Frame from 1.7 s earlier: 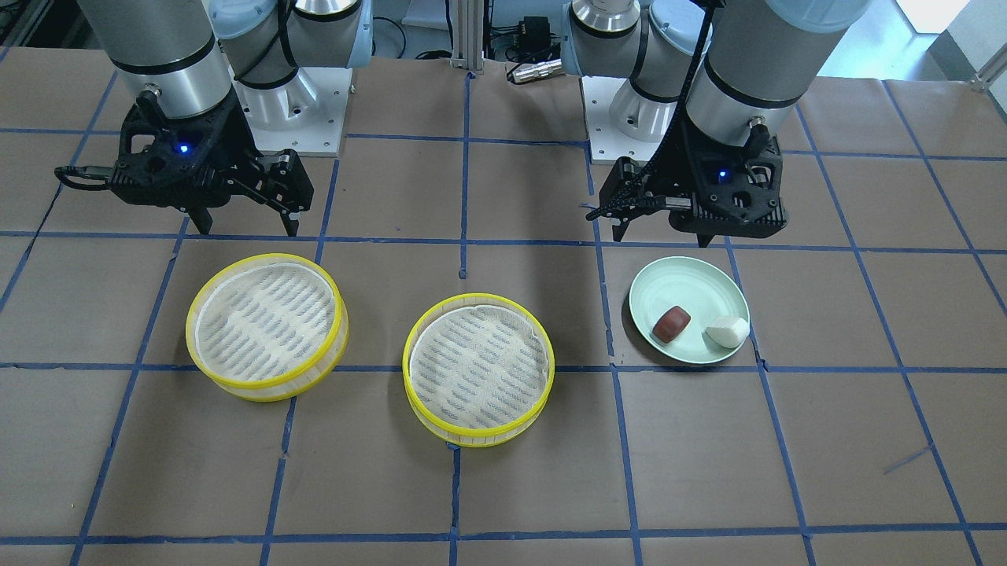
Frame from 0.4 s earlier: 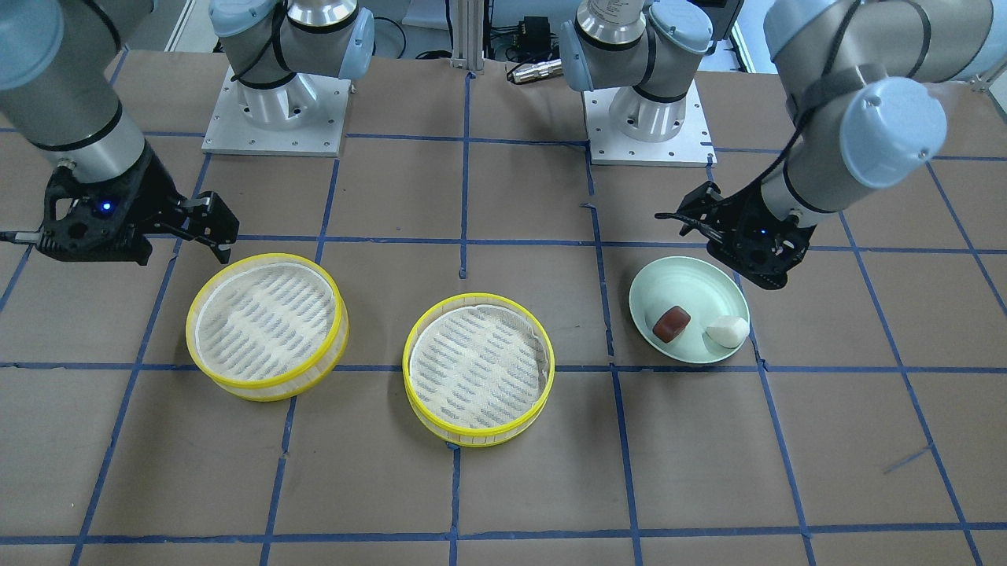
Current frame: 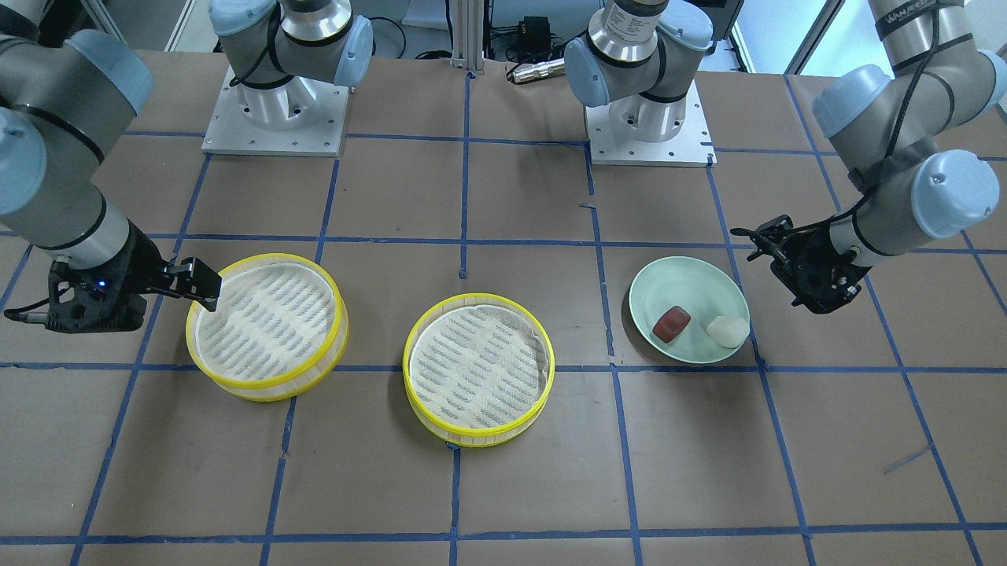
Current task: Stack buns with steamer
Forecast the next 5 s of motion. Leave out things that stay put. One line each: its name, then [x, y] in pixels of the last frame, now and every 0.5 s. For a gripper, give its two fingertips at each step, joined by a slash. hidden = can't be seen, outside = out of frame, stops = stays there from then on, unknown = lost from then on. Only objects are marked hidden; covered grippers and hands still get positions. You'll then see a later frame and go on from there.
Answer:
yellow steamer basket: [267, 327] [269, 327] [267, 337] [263, 355] [254, 342] [250, 313] [247, 284] [247, 283] [255, 287] [266, 291] [354, 304]
white bun: [727, 332] [727, 332] [725, 334] [721, 337] [724, 338] [700, 325] [675, 312] [621, 316] [573, 338] [527, 360] hidden
robot's left gripper: [790, 299]/[749, 258] [763, 352]/[736, 306] [736, 358]/[721, 328] [736, 357]/[721, 329] [741, 360]/[722, 324] [727, 348]/[720, 335] [705, 321]/[703, 318] [612, 323]/[609, 320] [535, 351]/[529, 347] [558, 361]/[516, 338] [619, 353]/[569, 328]
robot's right gripper: [212, 306]/[147, 308] [224, 344]/[165, 347] [208, 350]/[167, 351] [190, 351]/[184, 351] [178, 339]/[173, 340] [170, 304]/[164, 304] [164, 278]/[158, 279] [155, 283]/[149, 283] [164, 286]/[157, 286] [183, 284]/[177, 284] [301, 284]/[295, 284]

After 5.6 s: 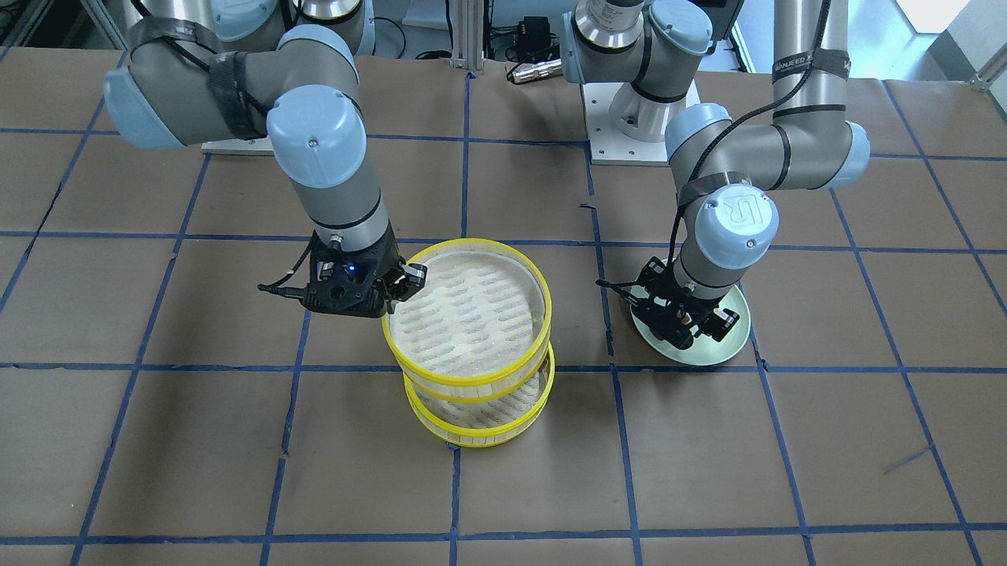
yellow steamer basket: [467, 321] [475, 329] [478, 336] stops
brown bun: hidden hidden hidden [642, 311] [607, 315] [565, 319] [522, 324] [490, 314] [458, 304] [445, 300] [445, 300]
robot's left gripper: [696, 331]/[652, 300] [685, 329]/[651, 300] [672, 318]/[665, 312] [650, 306]/[645, 304] [607, 306]/[602, 305] [527, 315]/[522, 314] [518, 316]/[492, 310] [537, 317]/[484, 304] [583, 295]/[521, 282] [685, 237]/[613, 234] [708, 230]/[633, 228]
robot's right gripper: [389, 306]/[383, 306] [401, 319]/[396, 318] [402, 324]/[397, 324] [401, 330]/[396, 329] [410, 330]/[384, 328] [389, 326]/[338, 323] [272, 307]/[204, 307] [222, 244]/[136, 244] [224, 242]/[139, 243] [240, 236]/[157, 236] [253, 229]/[170, 232]

